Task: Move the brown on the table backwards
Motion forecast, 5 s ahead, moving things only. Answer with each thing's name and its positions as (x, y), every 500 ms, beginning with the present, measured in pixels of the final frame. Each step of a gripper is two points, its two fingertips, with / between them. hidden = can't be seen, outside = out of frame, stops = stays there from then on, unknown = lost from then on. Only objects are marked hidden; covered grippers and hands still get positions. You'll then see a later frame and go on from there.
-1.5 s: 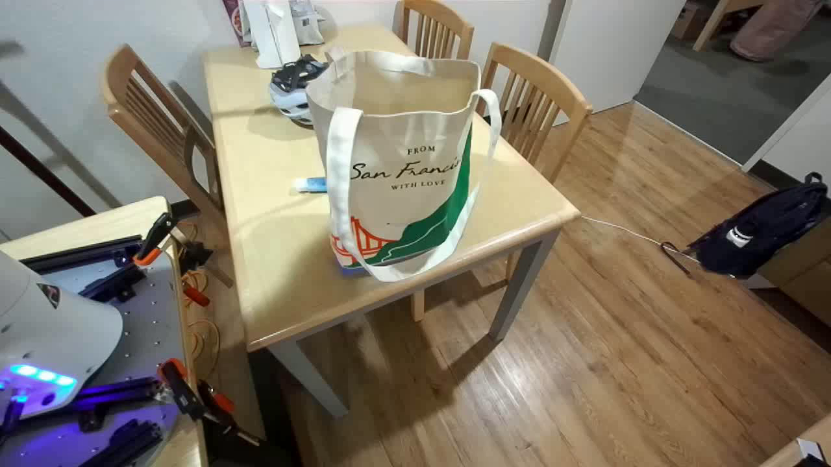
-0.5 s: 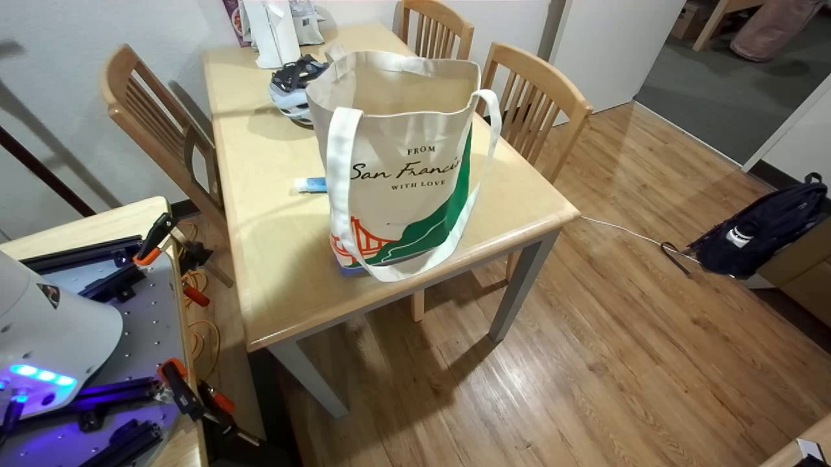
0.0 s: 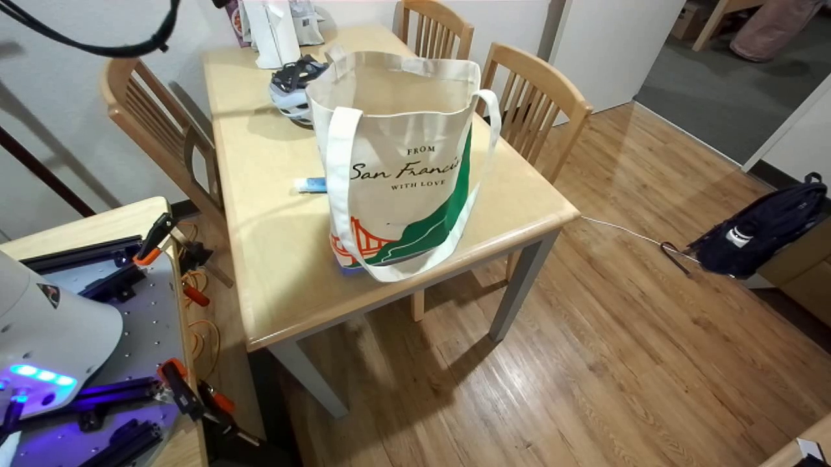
gripper: (221, 3)/outside (234, 33)/(192, 12) (247, 63)/(196, 49) (255, 73)/(203, 62) (279, 85)/(230, 84) (282, 89)/(235, 92) (293, 109)/(258, 120) (305, 119)/(277, 134) (314, 122)/(293, 142) (315, 139)/(293, 157) (330, 144)/(303, 161)

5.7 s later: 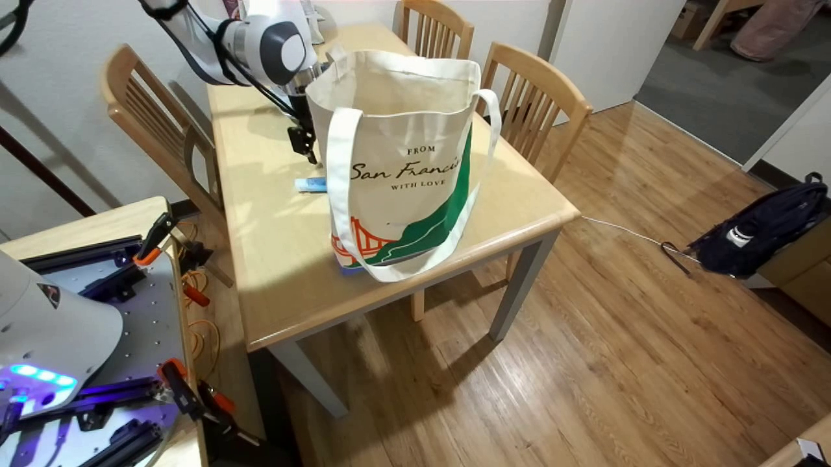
brown marker: hidden hidden hidden hidden hidden hidden hidden (313, 118) (300, 119) (278, 129) (255, 144)
gripper: (337, 143)/(315, 162) (338, 151)/(317, 171) (347, 147)/(327, 168) (346, 151)/(326, 171) (345, 157)/(330, 172) (339, 163)/(334, 169) (340, 155)/(337, 159) (325, 131)/(323, 135) (291, 117)/(291, 121) (270, 129)/(270, 132) (244, 144)/(244, 148)

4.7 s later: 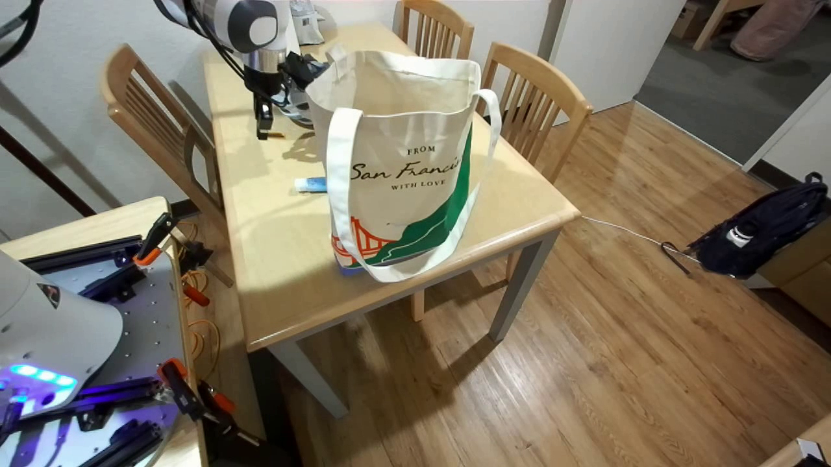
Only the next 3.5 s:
brown marker: (271, 134) (247, 149) (237, 167) (236, 175) (241, 177) stops
gripper: (262, 135)/(263, 139) (237, 148)/(237, 152) (221, 164)/(222, 168) (227, 178)/(227, 182) (237, 182)/(237, 186) (239, 181)/(240, 191) (259, 159)/(256, 178) (291, 129)/(275, 148)

